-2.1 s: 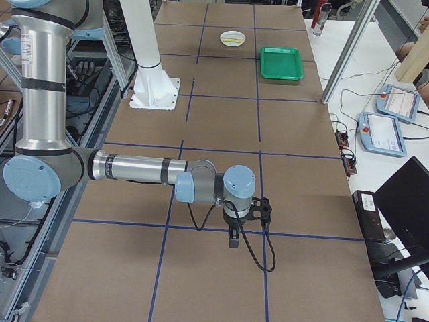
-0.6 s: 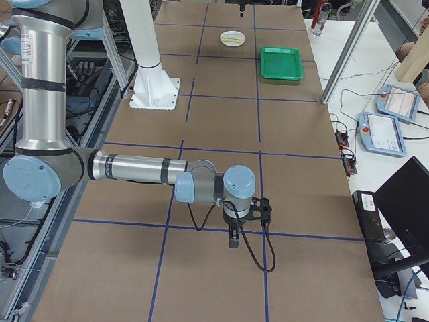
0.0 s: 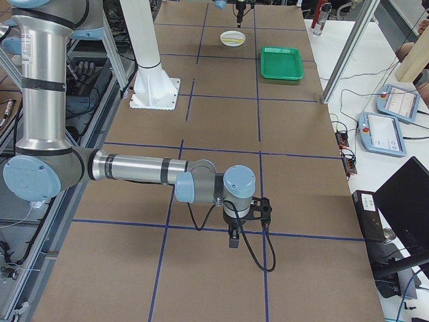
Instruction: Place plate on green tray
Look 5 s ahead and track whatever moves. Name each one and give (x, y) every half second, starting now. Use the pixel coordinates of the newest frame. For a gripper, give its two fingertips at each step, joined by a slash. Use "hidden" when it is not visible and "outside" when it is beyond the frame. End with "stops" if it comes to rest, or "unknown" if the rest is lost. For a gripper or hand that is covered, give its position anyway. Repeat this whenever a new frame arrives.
white plate with yellow utensils: (233, 38) (233, 38) (233, 38) (233, 38) (233, 38) (233, 39) (233, 36) (233, 31) (242, 32) (259, 39) (269, 50)
robot's left gripper: (239, 26)/(237, 31) (236, 31)/(234, 36) (236, 33)/(234, 37) (236, 33)/(234, 37) (235, 34)/(233, 38) (234, 37)/(234, 37) (230, 35)/(230, 35) (230, 29)/(230, 29) (241, 29)/(241, 29) (256, 36)/(256, 36) (263, 48)/(263, 48)

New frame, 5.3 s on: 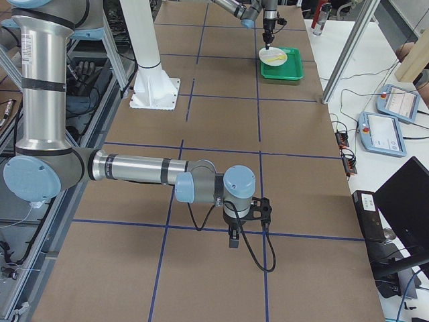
robot's left gripper: (265, 53)/(265, 53) (269, 57)/(269, 57) (268, 56)/(270, 57) (268, 50)/(273, 51) (268, 33)/(272, 34) (272, 15)/(272, 18) (267, 1)/(264, 7) outside/(250, 5) outside/(242, 1) stops

